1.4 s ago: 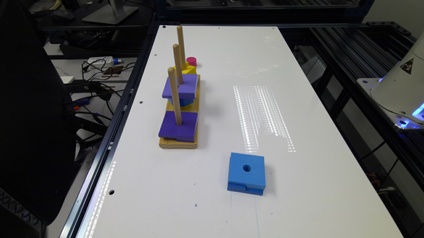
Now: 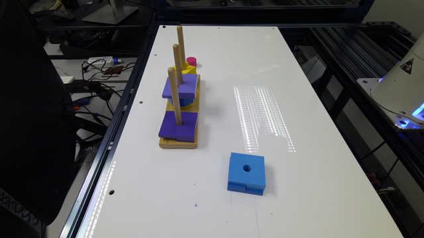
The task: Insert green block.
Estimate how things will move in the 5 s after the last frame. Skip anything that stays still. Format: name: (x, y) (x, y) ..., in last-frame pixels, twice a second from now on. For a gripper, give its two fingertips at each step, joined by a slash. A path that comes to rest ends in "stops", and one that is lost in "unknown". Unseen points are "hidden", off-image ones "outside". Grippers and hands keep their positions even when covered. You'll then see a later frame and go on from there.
green square block: hidden hidden hidden (201, 21) (185, 36) (178, 43) stops
white robot gripper: outside outside outside (195, 42)/(198, 20) (180, 58)/(185, 34) (173, 63)/(179, 40) stops

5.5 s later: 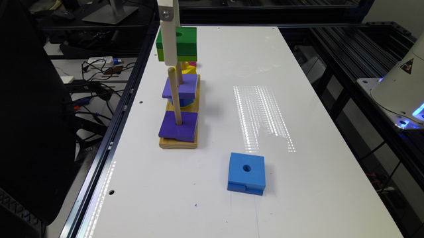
green square block: (177, 44) (176, 44) (176, 43) (175, 44) (174, 57) (174, 61) stops
white robot gripper: (171, 65)/(178, 42) (170, 64)/(177, 41) (170, 62)/(176, 40) (170, 64)/(176, 41) (168, 78)/(176, 54) (168, 82)/(176, 59) stops

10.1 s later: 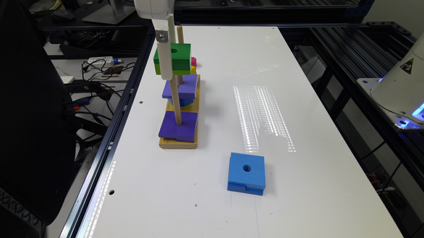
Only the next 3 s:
green square block: (172, 59) (171, 63) (171, 69) (172, 72) (172, 75) (172, 80) (172, 83)
white robot gripper: (167, 79)/(174, 56) (166, 83)/(173, 61) (166, 89)/(173, 66) (166, 92)/(174, 70) (166, 95)/(174, 73) (167, 99)/(174, 77) (168, 103)/(174, 81)

